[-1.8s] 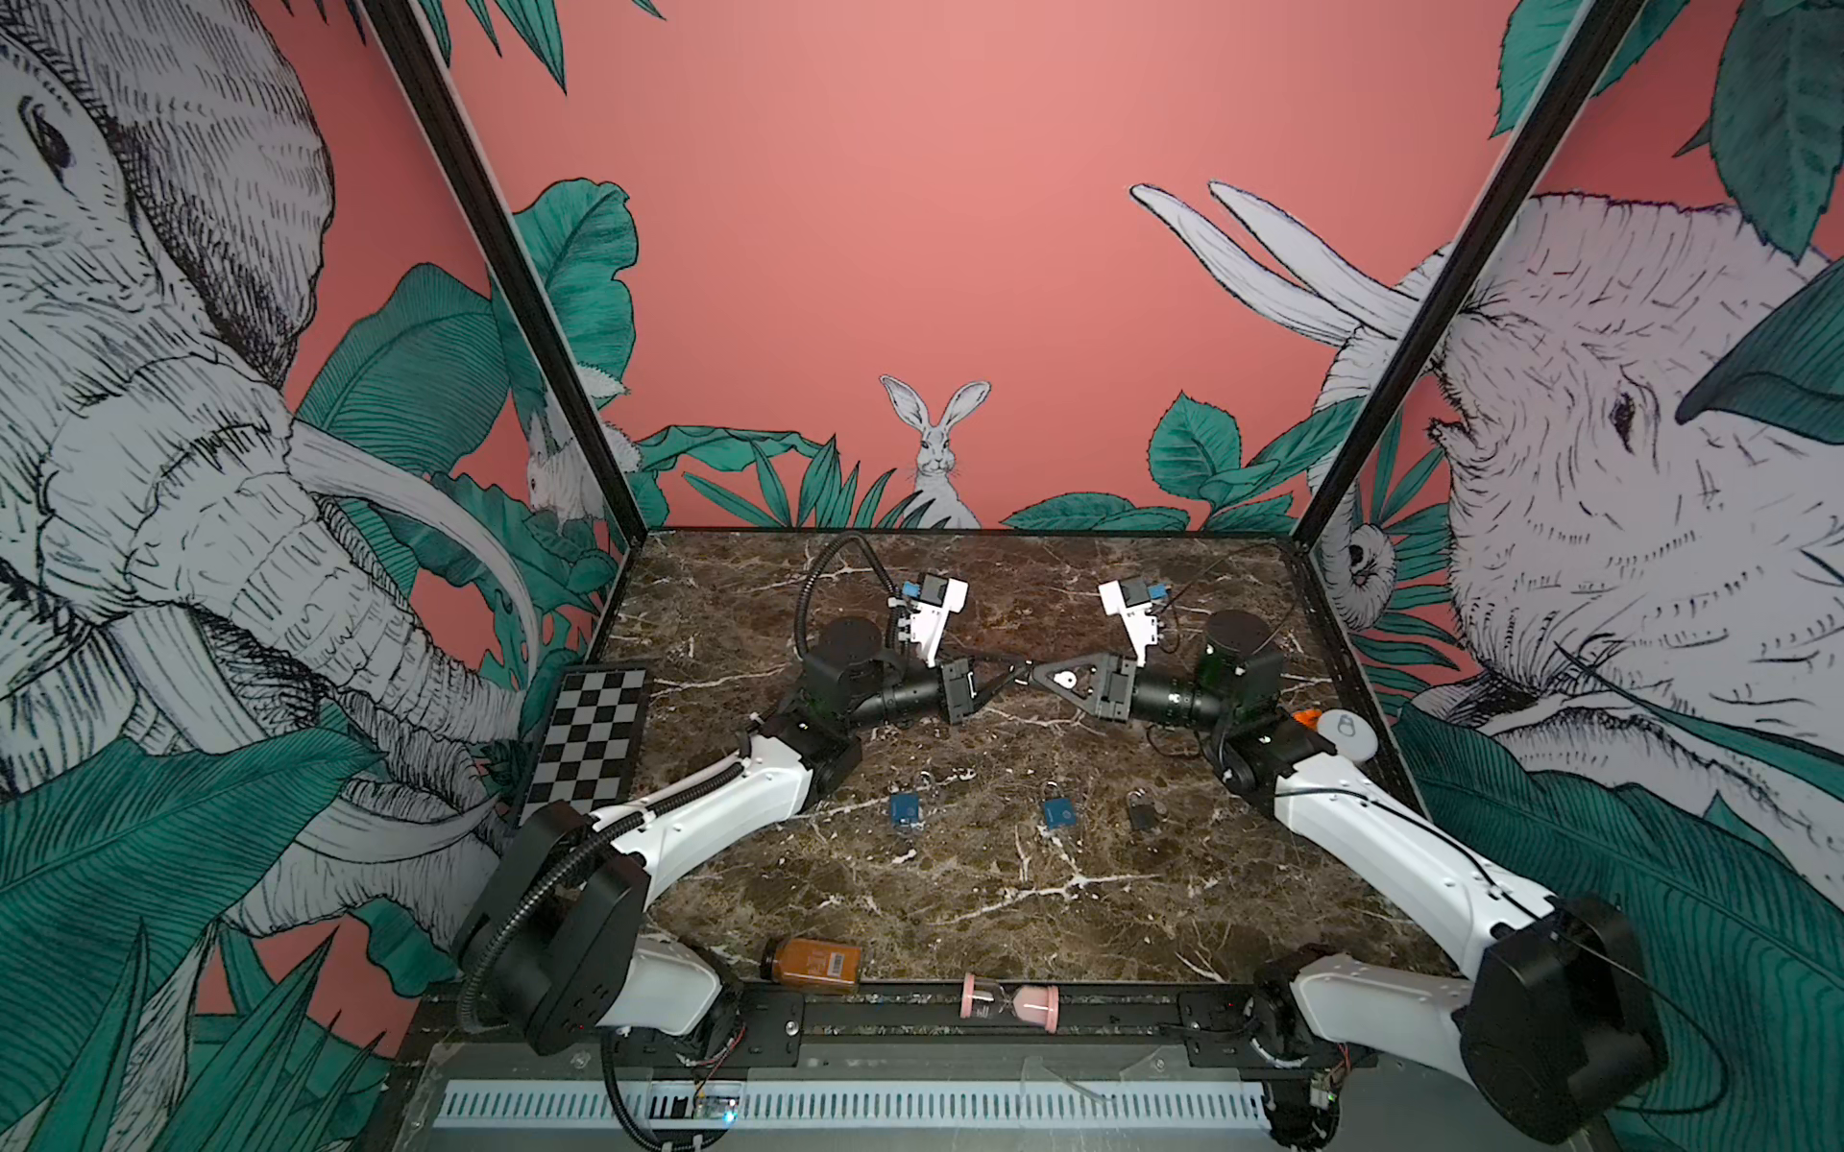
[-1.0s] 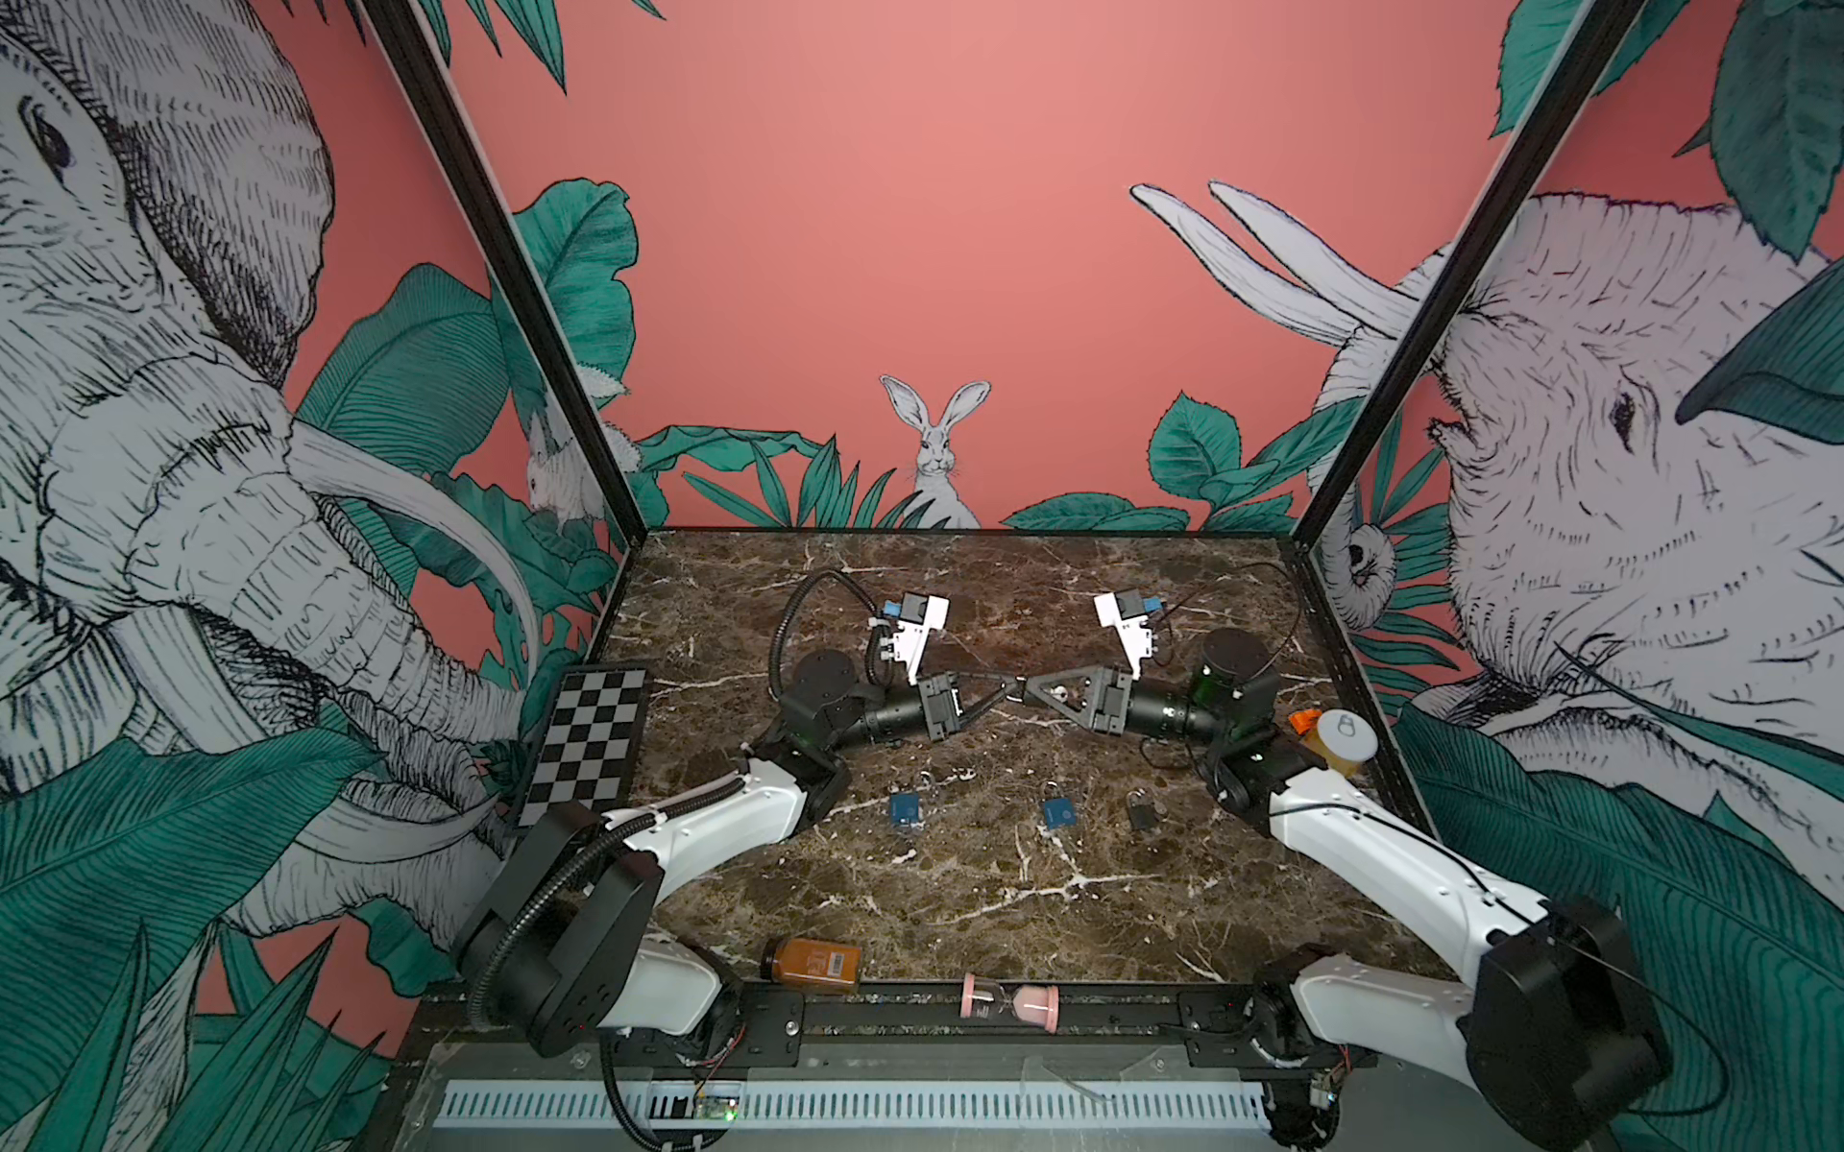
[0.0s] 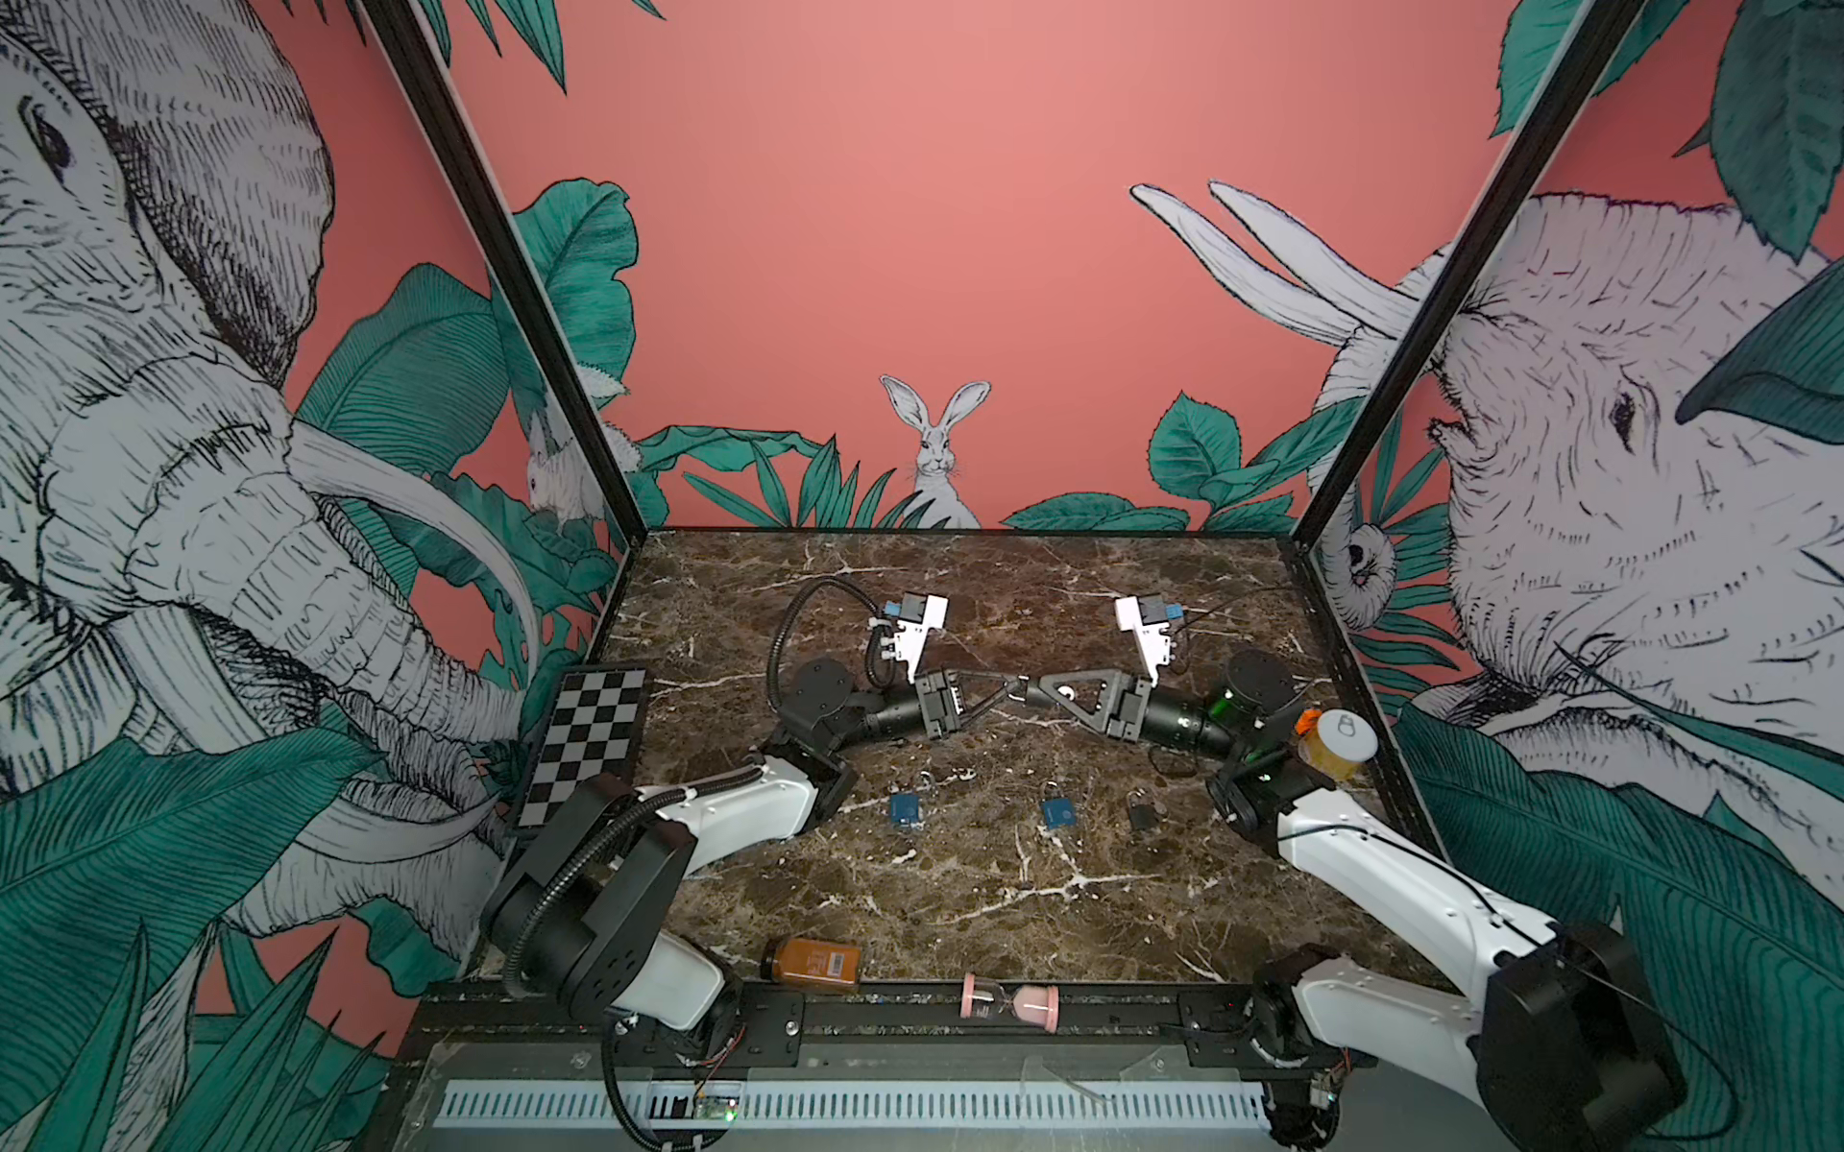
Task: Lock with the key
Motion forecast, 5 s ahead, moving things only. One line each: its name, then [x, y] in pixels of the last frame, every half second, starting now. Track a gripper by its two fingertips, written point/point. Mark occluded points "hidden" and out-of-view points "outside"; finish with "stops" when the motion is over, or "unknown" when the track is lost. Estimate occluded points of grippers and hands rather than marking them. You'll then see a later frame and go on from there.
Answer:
robot's right gripper: [1040, 686]/[1040, 686] [1040, 685]/[1040, 685] [1040, 686]/[1040, 686] [1038, 684]/[1038, 684] [1037, 685]/[1037, 685] [1037, 683]/[1038, 683] [1043, 681]/[1051, 680] [1083, 666]/[1094, 660] [1069, 689]/[1072, 683] [1053, 702]/[1053, 695] [1038, 708]/[1038, 705]

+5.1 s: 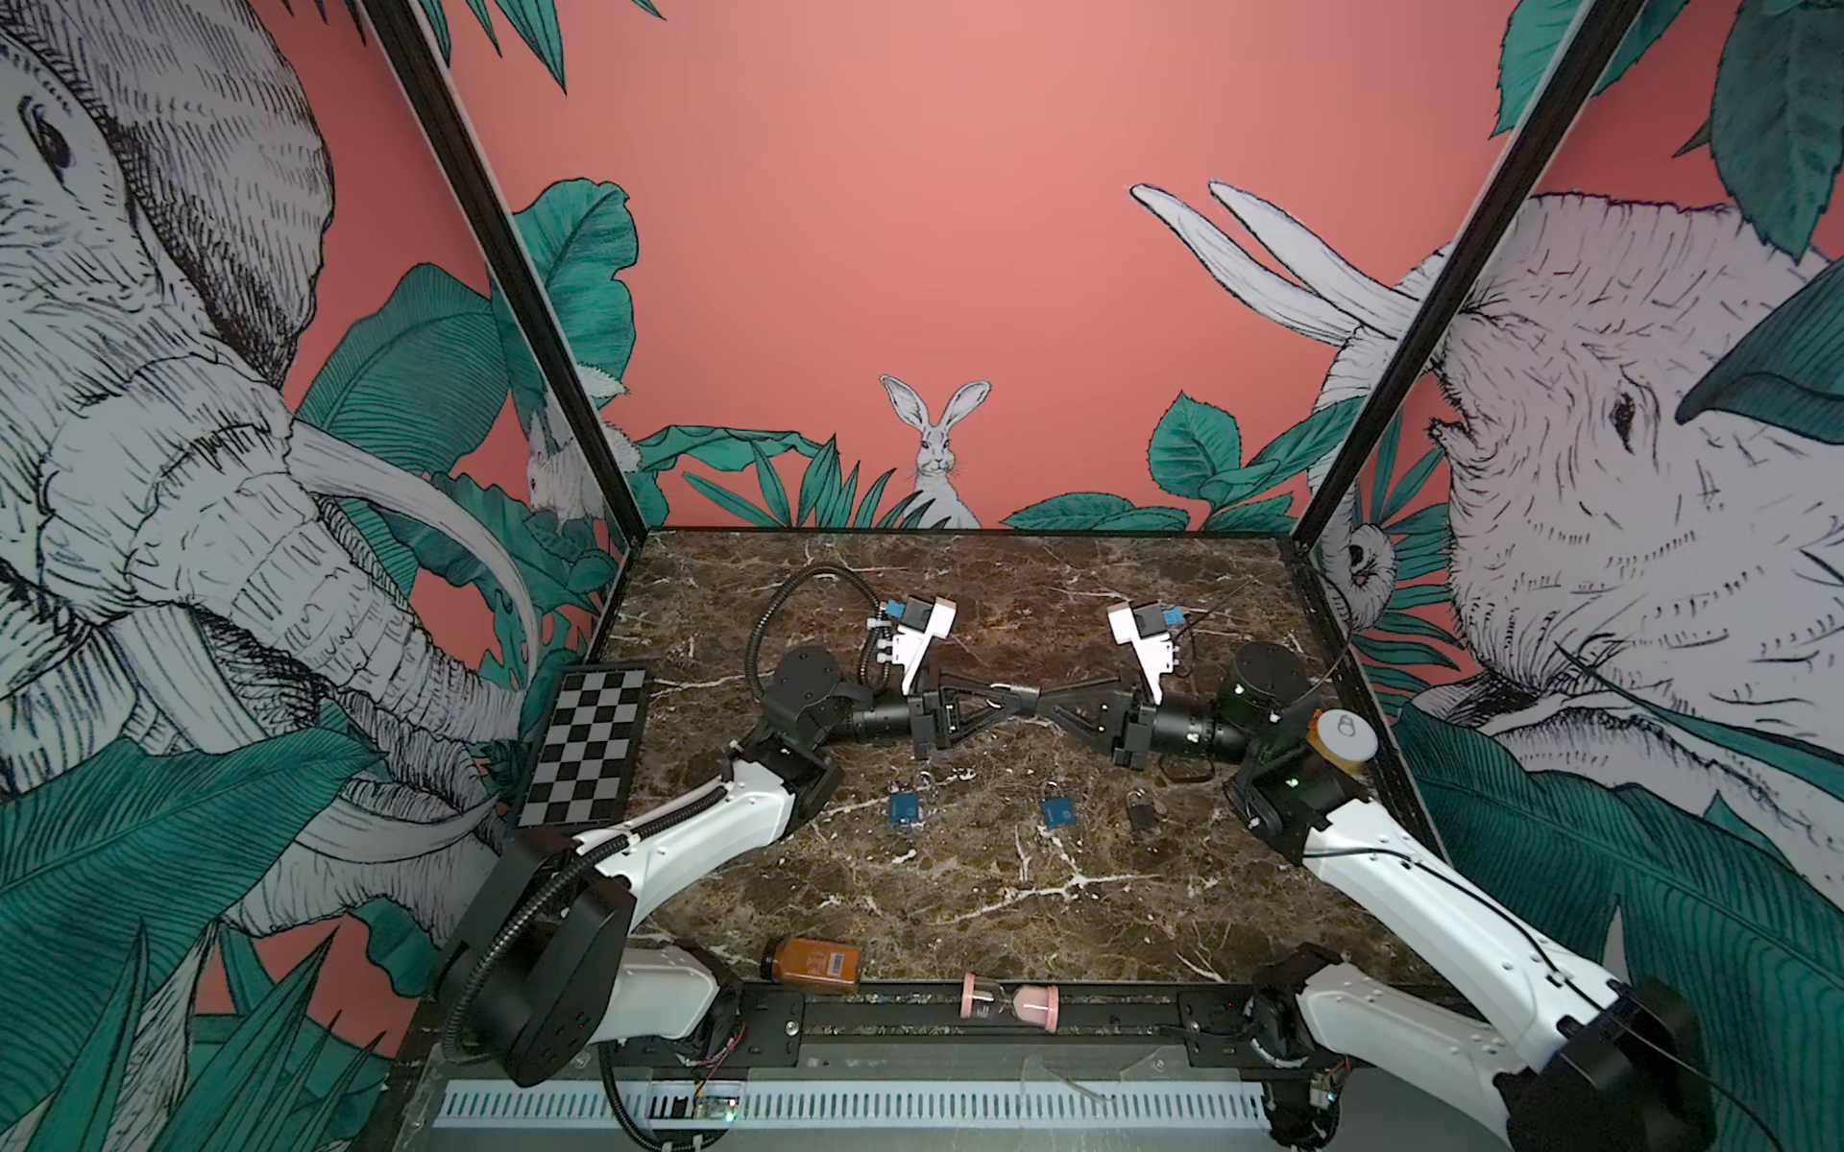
black padlock: [1017, 700] [1017, 701] [1011, 699] [999, 707] [991, 740] [994, 775] [994, 806] stops
robot's left gripper: [1017, 697]/[1017, 700] [1017, 699]/[1017, 702] [1006, 689]/[1006, 692] [994, 698]/[997, 700] [989, 737]/[994, 737] [987, 781]/[991, 783] [994, 806]/[998, 807] [995, 806]/[999, 807] [990, 792]/[1002, 798] [976, 771]/[994, 779] [960, 682]/[986, 698]
robot's right gripper: [1038, 708]/[1038, 706] [1041, 710]/[1041, 710] [1054, 709]/[1054, 709] [1065, 701]/[1065, 701] [1066, 732]/[1067, 732] [1038, 743]/[1038, 743] [1016, 760]/[1016, 760] [1022, 776]/[1022, 776] [1015, 777]/[1021, 780] [1016, 771]/[1024, 774] [968, 727]/[1020, 724]

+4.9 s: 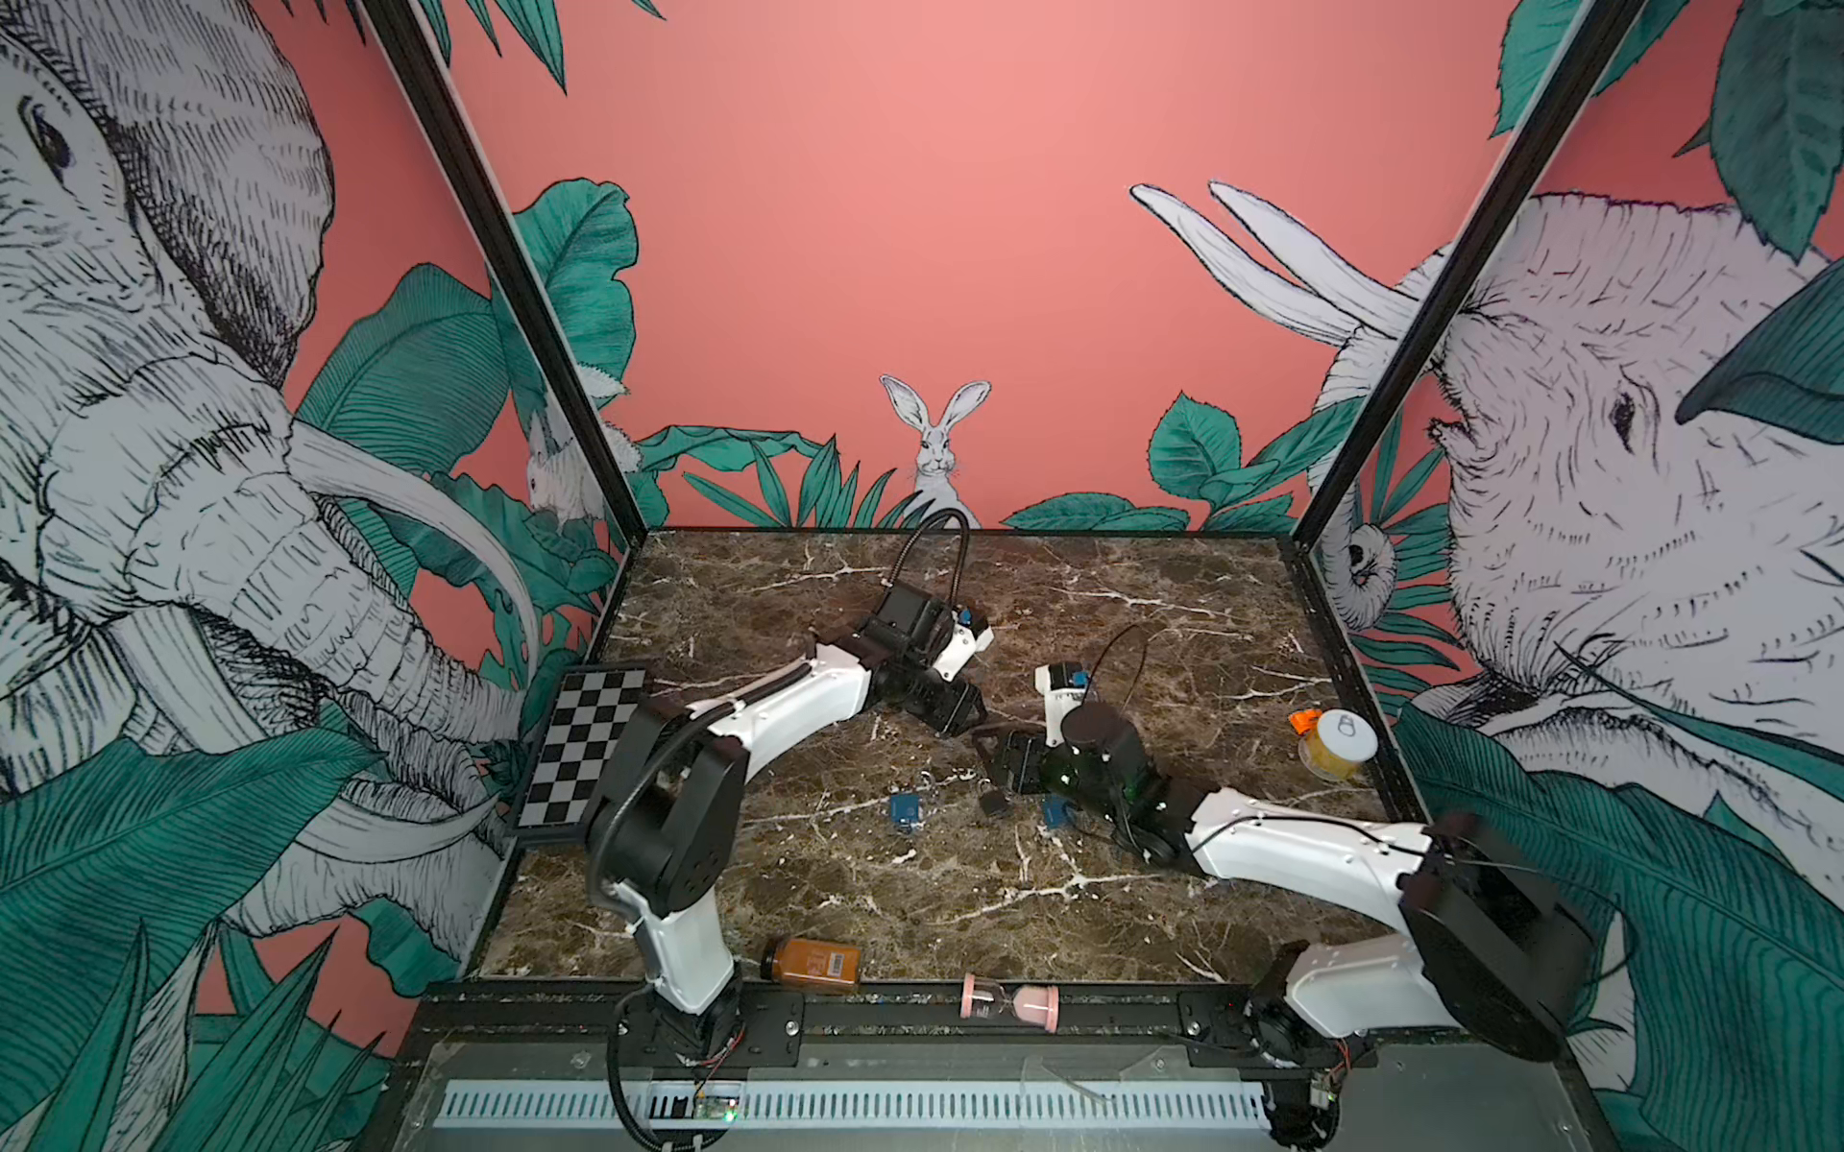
blue padlock: [905, 809] [905, 809] [905, 809] hidden hidden hidden hidden hidden hidden hidden [939, 772]
robot's left gripper: [962, 705]/[986, 719] [899, 639]/[953, 655] [819, 695]/[883, 701] [784, 730]/[844, 719] [779, 736]/[837, 722] [780, 746]/[836, 731] [788, 746]/[842, 732] [812, 753]/[859, 741] [901, 740]/[932, 735] [920, 744]/[943, 739] [935, 734]/[946, 731]
robot's right gripper: [975, 736]/[1019, 737] [965, 722]/[1019, 717] [932, 750]/[986, 741] [894, 786]/[948, 778] [880, 810]/[921, 803] [891, 814]/[928, 804] [894, 814]/[915, 807] [945, 818]/[963, 808] [936, 785]/[952, 771] stops

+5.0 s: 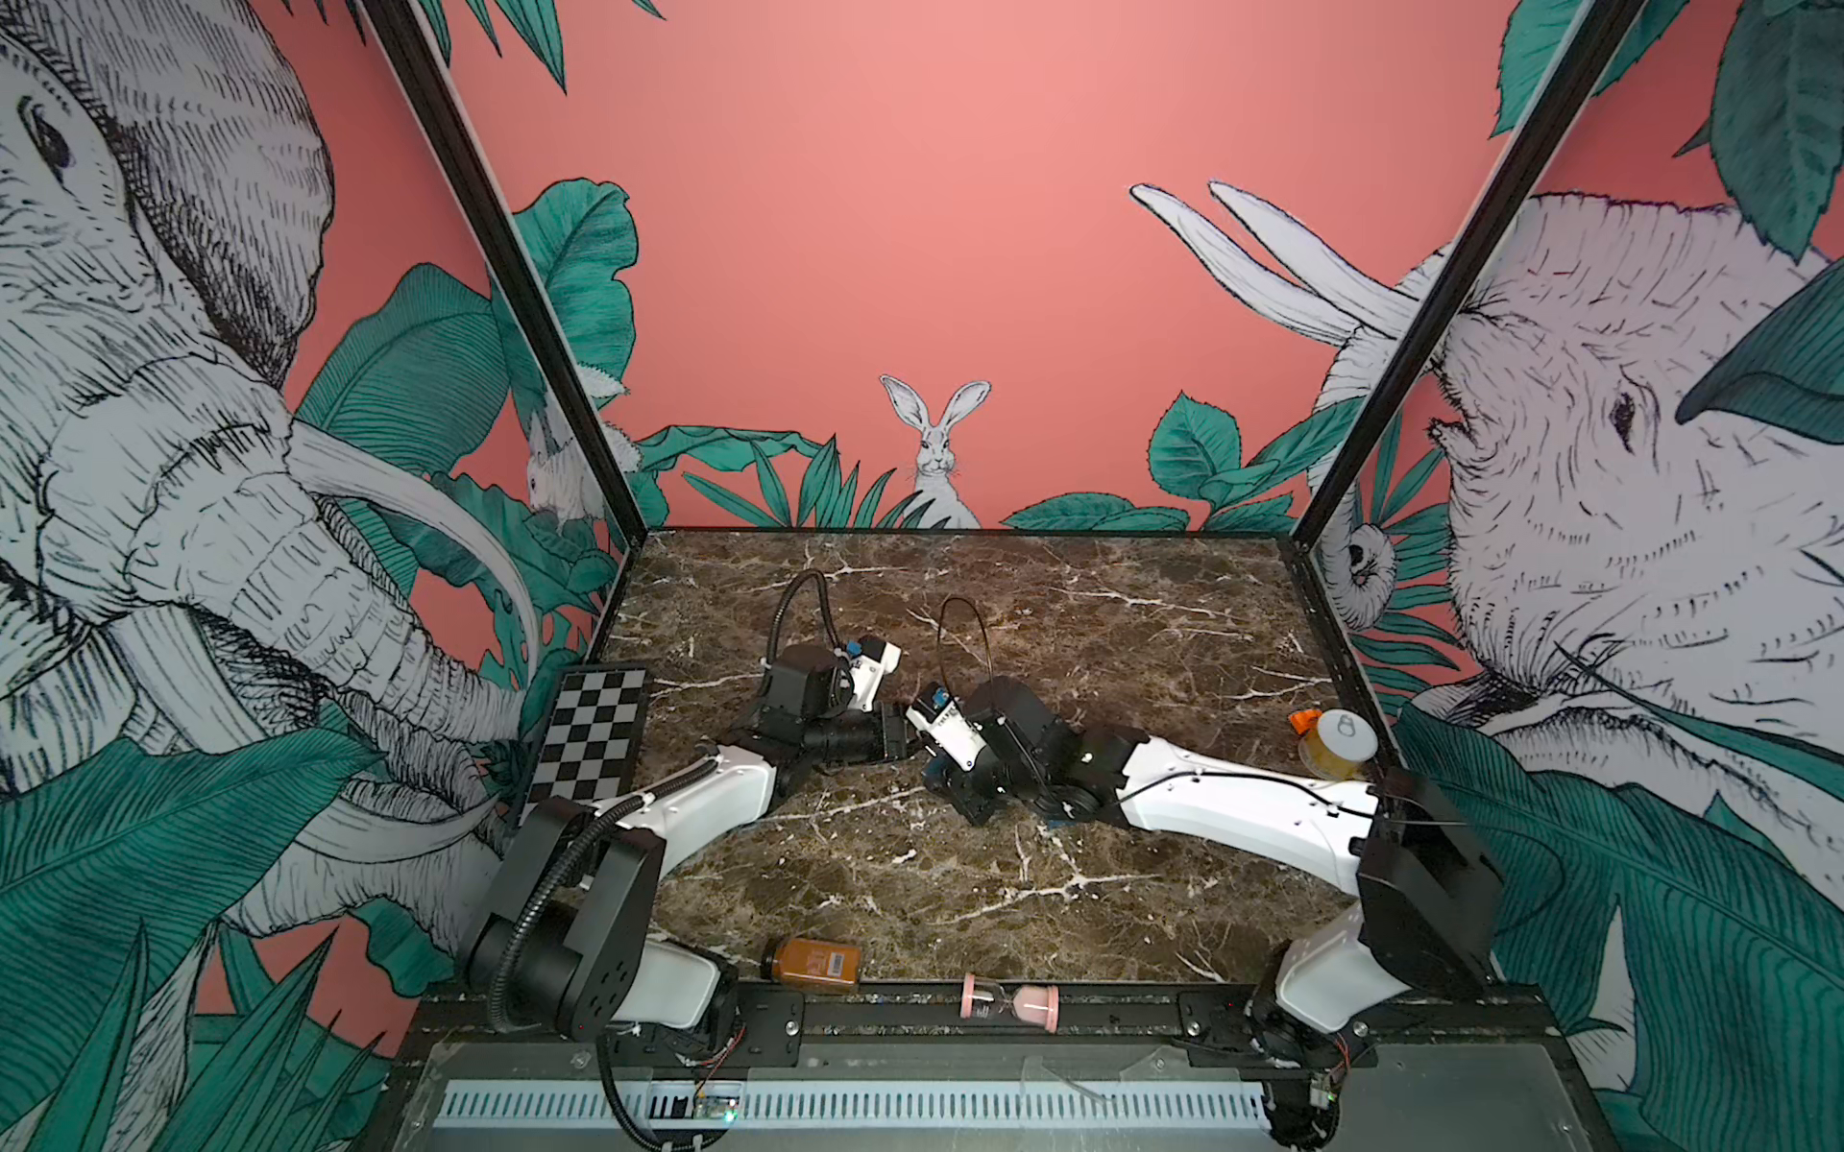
blue padlock: [939, 772] [939, 772] [939, 741] [933, 685] [935, 659] [939, 654] [939, 654] [938, 657] [936, 662] [966, 681] [998, 701]
robot's left gripper: [934, 734]/[946, 731] [950, 731]/[951, 731] [943, 714]/[945, 713] [918, 639]/[919, 638] [920, 616]/[920, 615] [922, 614]/[922, 613] [926, 616]/[926, 615] [926, 617]/[926, 615] [928, 620]/[928, 618] [892, 623]/[936, 628] [961, 644]/[981, 662]
robot's right gripper: [926, 783]/[940, 767] [930, 783]/[945, 766] [945, 746]/[977, 721] [1022, 675]/[1043, 654] [990, 682]/[1005, 656] [958, 672]/[970, 644] [943, 663]/[949, 648] [939, 664]/[942, 655] [939, 665]/[940, 662] [1000, 654]/[1003, 654] [1005, 696]/[1006, 698]

